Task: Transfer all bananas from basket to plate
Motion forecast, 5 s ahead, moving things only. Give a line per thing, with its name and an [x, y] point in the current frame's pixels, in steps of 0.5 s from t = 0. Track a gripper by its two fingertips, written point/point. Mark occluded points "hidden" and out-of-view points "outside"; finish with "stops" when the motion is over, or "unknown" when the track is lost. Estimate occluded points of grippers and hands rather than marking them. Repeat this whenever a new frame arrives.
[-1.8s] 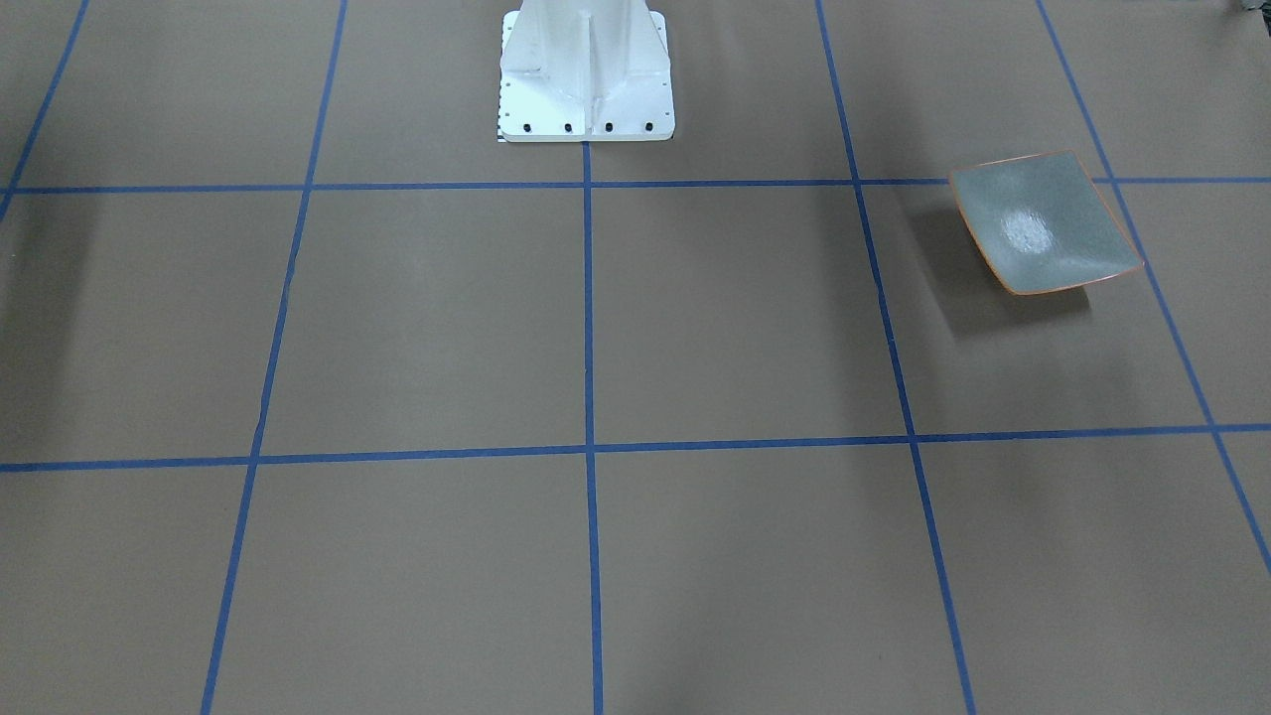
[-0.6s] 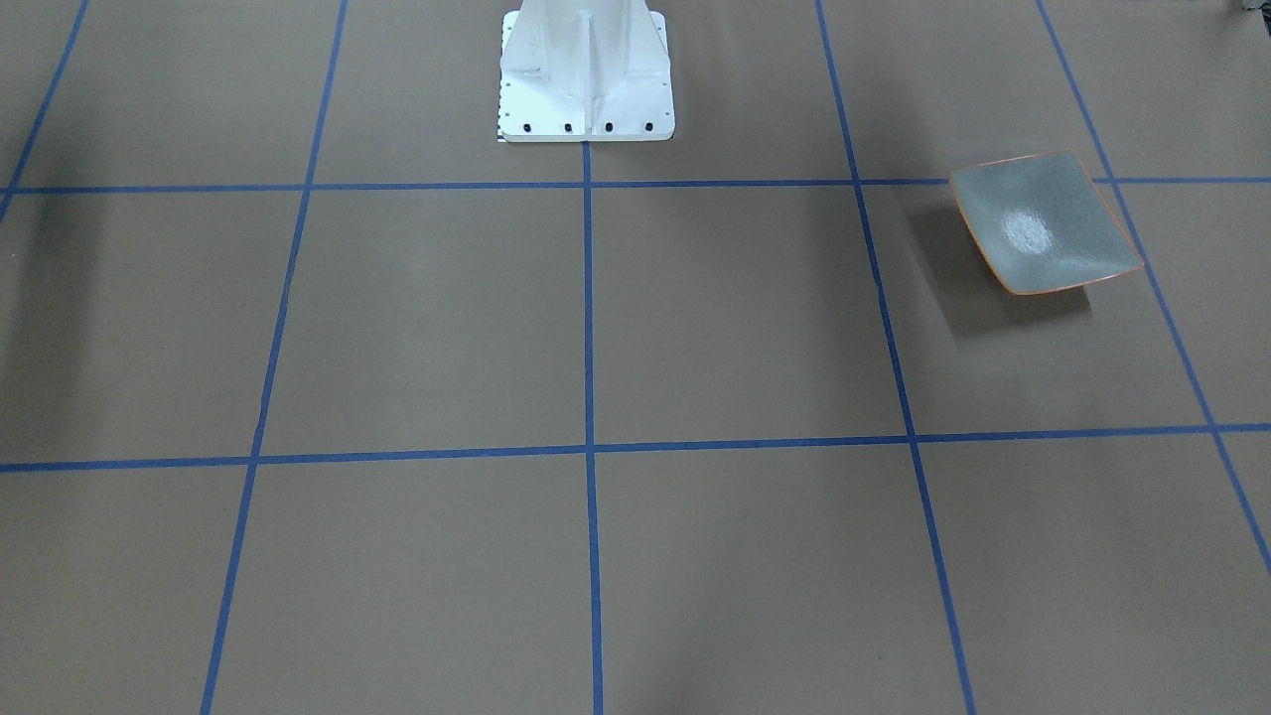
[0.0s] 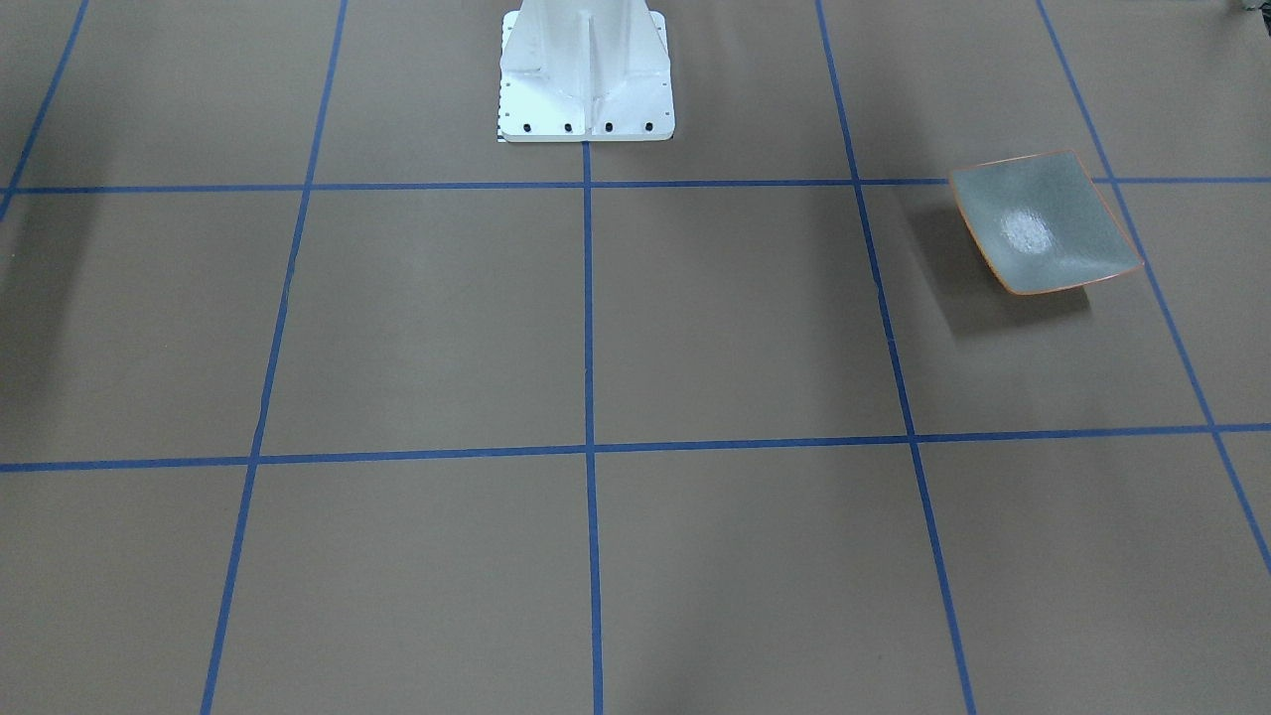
bright yellow banana: hidden hidden hidden hidden hidden hidden hidden hidden [64, 427] [243, 381] [424, 328]
robot's left gripper: outside outside outside outside outside outside outside outside outside [1151, 284]/[1069, 240] [945, 250]/[879, 196]
robot's right gripper: outside outside outside outside outside outside outside outside [33, 409]/outside [288, 366]/[251, 366] [480, 296]/[446, 298]

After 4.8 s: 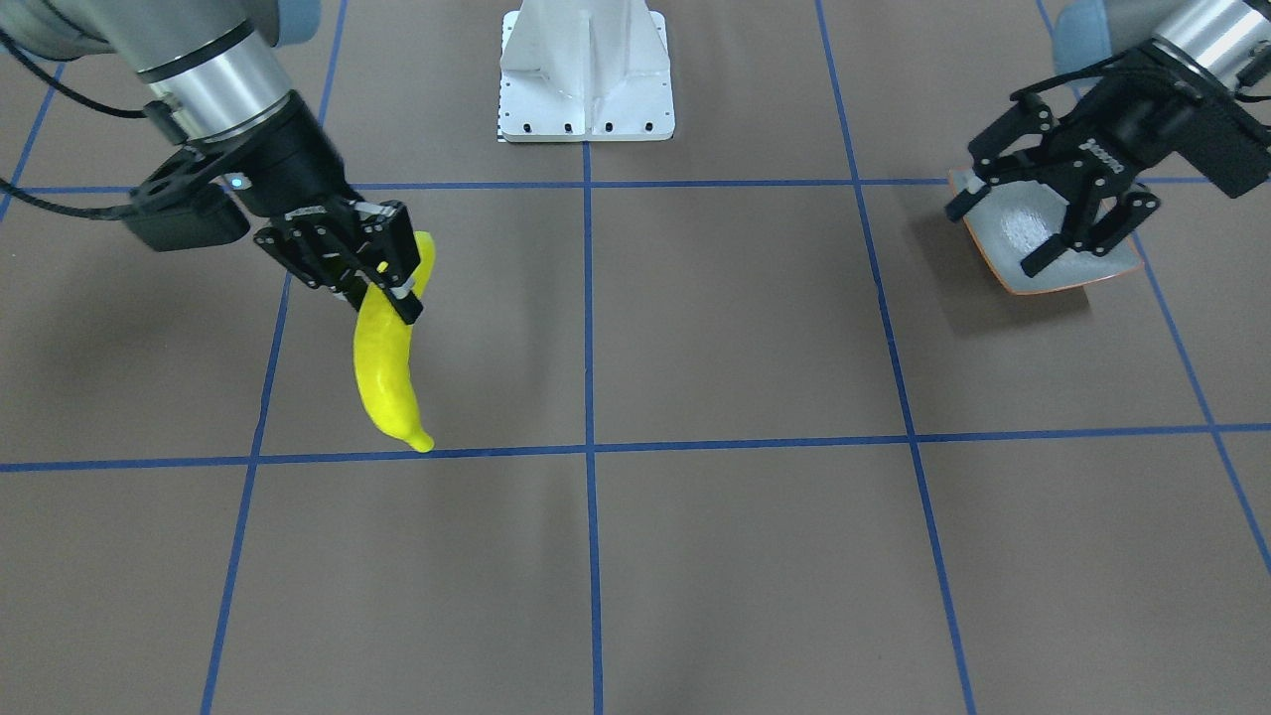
bright yellow banana: [387, 344] [481, 304] [575, 265] [631, 238] [654, 222] [676, 206] [690, 195] [714, 198] [738, 202] [811, 203] [936, 198]
robot's left gripper: [1027, 269]/[955, 219] [869, 224]/[806, 165] [805, 186]/[750, 122] [767, 157]/[718, 87] [749, 149]/[701, 78] [741, 146]/[695, 77] [727, 142]/[691, 90] [715, 130]/[695, 101] [730, 138]/[710, 110] [835, 158]/[818, 136] [961, 160]/[943, 142]
robot's right gripper: [411, 322]/[376, 323] [562, 261]/[529, 264] [634, 220]/[603, 224] [667, 220]/[638, 222] [688, 200]/[659, 204] [709, 176]/[679, 182] [722, 164]/[691, 171] [716, 172]/[683, 180] [710, 142]/[636, 171] [590, 204]/[517, 219] [417, 266]/[336, 271]

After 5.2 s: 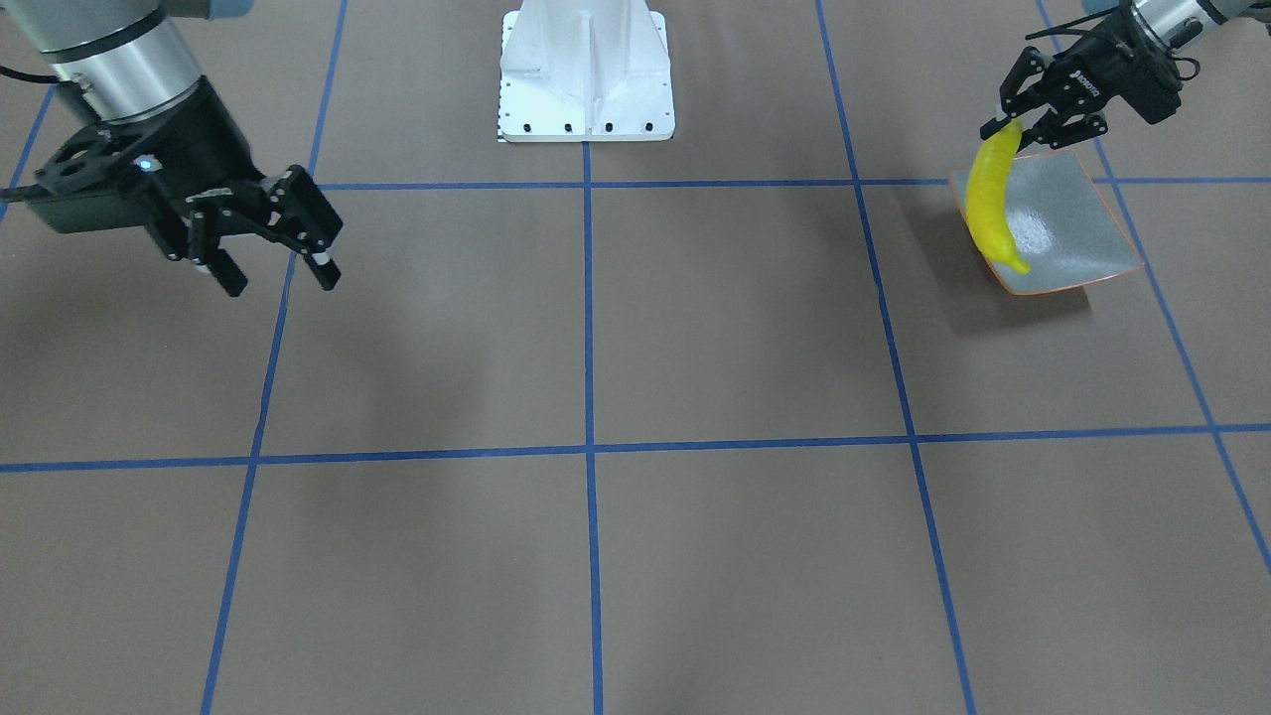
bright yellow banana: [991, 197] [1007, 203] [1023, 208] [1038, 214] [1042, 218] stops
robot's left gripper: [1001, 156]/[982, 139] [1061, 182]/[1039, 168] [1076, 193]/[1044, 171] [1087, 188]/[1039, 145] [1108, 195]/[1061, 146] [1110, 195]/[1062, 145] [1109, 194]/[1061, 143] [1108, 197]/[1060, 145] [1106, 205]/[1056, 152] stops
robot's right gripper: [336, 285]/[251, 292] [85, 310]/outside outside outside outside outside outside outside outside outside outside

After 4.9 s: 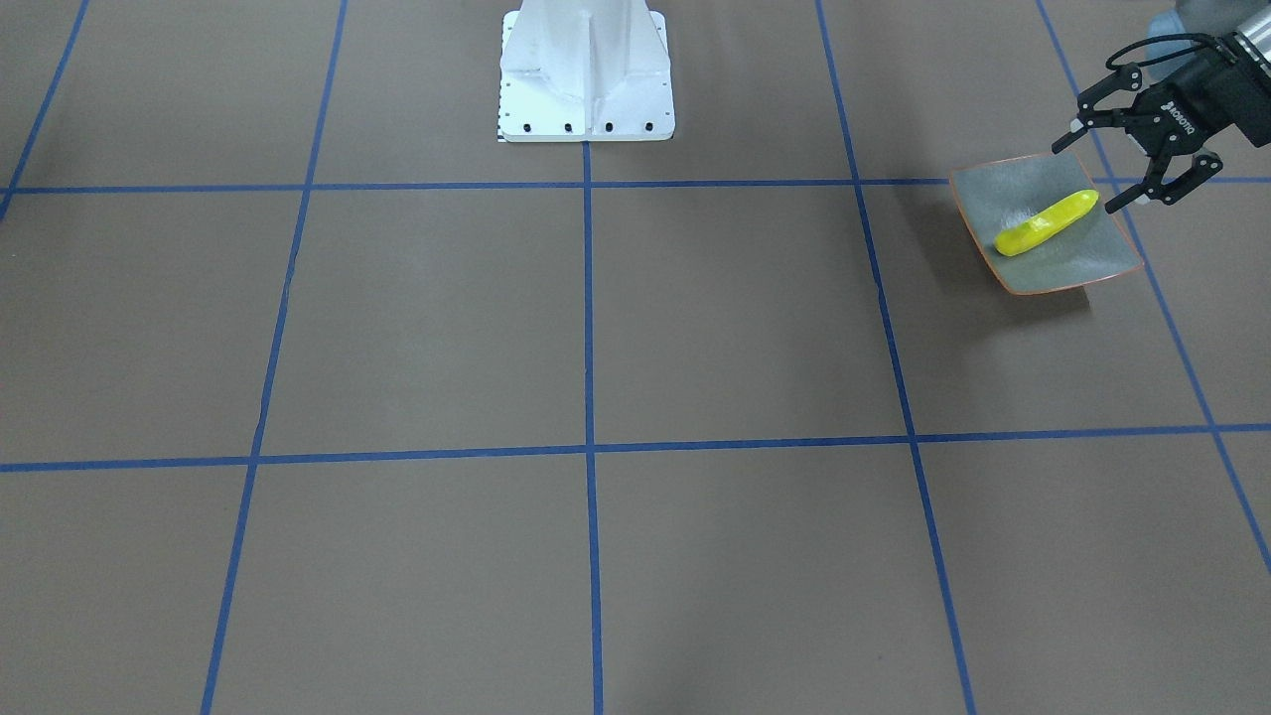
darker yellow banana: hidden hidden hidden hidden hidden [245, 378] [370, 324] [495, 271] [617, 218] [647, 196] [656, 186]
robot's left gripper: [1105, 208]/[1055, 154] [1105, 207]/[1055, 154] [1105, 215]/[1055, 162] [1094, 238]/[1041, 185] [1055, 254]/[1002, 196] [946, 259]/[897, 198] [808, 211]/[764, 141] [750, 182]/[706, 108] [718, 164]/[676, 87] [707, 152]/[666, 76] [691, 137]/[660, 79]
robot's right gripper: outside outside outside outside outside [261, 389]/[243, 378] [462, 307]/[436, 302] [582, 246]/[548, 244] [640, 211]/[604, 213] [671, 187]/[635, 191] [681, 176]/[643, 182]

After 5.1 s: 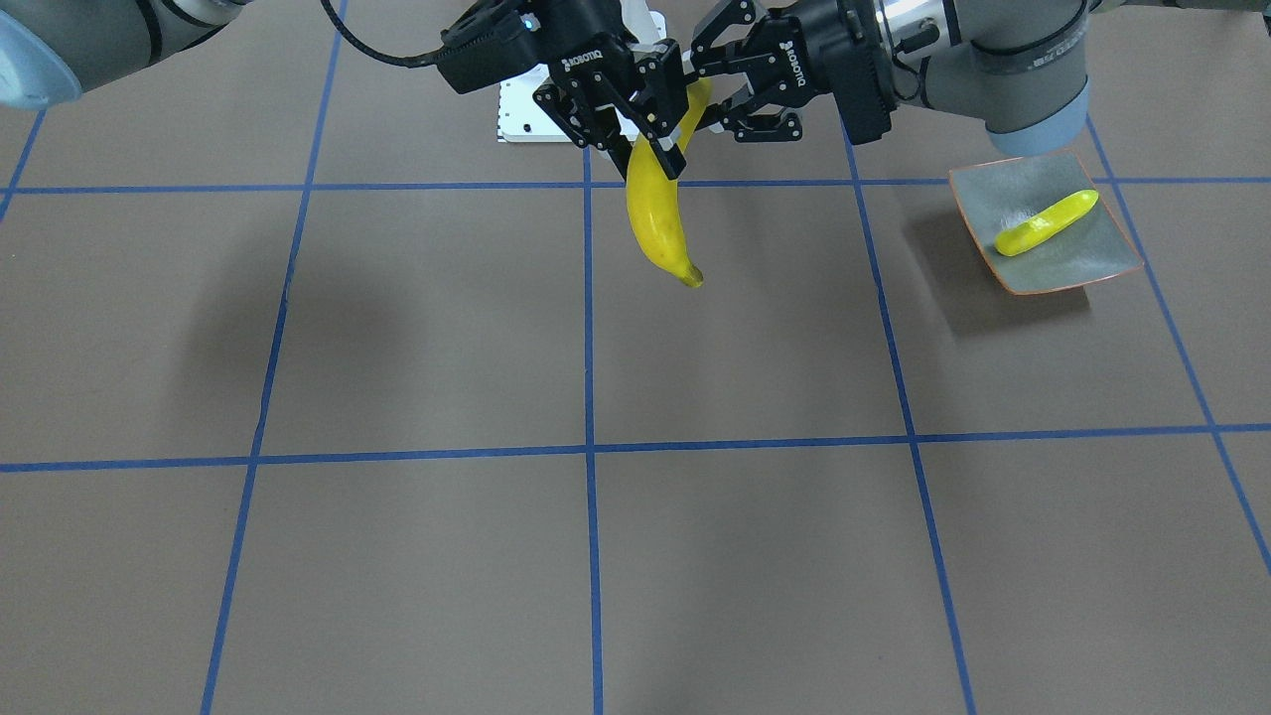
darker yellow banana: [657, 185] [672, 189] [746, 192] [856, 193] [954, 195] [987, 198] [1019, 201] [1037, 202] stops
robot's left gripper: [685, 132]/[661, 86] [687, 126]/[669, 92] [760, 157]/[743, 128] [898, 189]/[880, 163] [988, 170]/[972, 145] [1036, 176]/[1024, 154] [1060, 192]/[1048, 170] [1084, 208]/[1056, 159] [1078, 228]/[1042, 174] [1054, 254]/[1015, 197] [1049, 258]/[1010, 200]
robot's right gripper: [681, 175]/[644, 181] [684, 164]/[620, 178] [600, 170]/[521, 191] [443, 238]/[364, 250] [253, 291]/[168, 299] [50, 340]/outside outside outside outside outside outside

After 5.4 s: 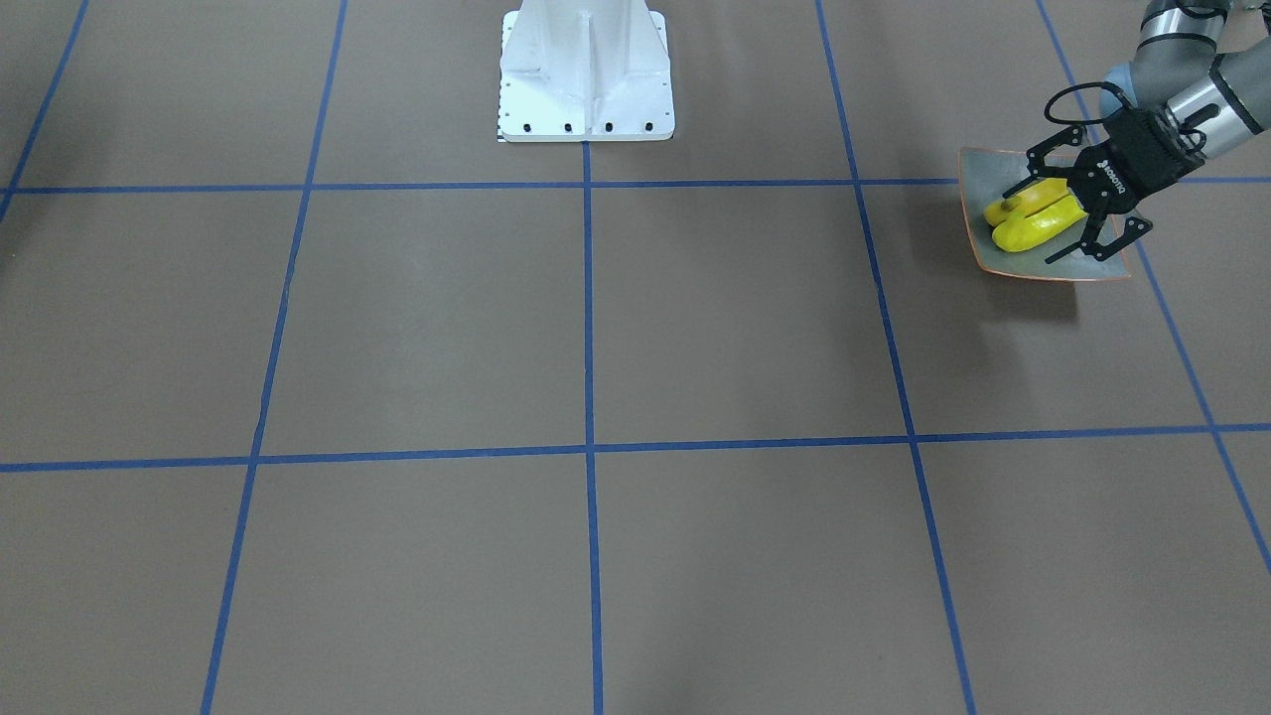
robot's left gripper: [1046, 259]/[1007, 200] [1045, 259]/[1006, 200] [1041, 261]/[1003, 202] [1037, 267]/[998, 207] [1035, 269]/[996, 209] [1035, 270]/[996, 210] [1036, 271]/[997, 212] [1026, 277]/[983, 217] [981, 285]/[935, 226] [926, 295]/[878, 239] [828, 272]/[784, 224]
robot's right gripper: outside outside outside outside outside outside outside outside outside outside [223, 431]/[203, 423]

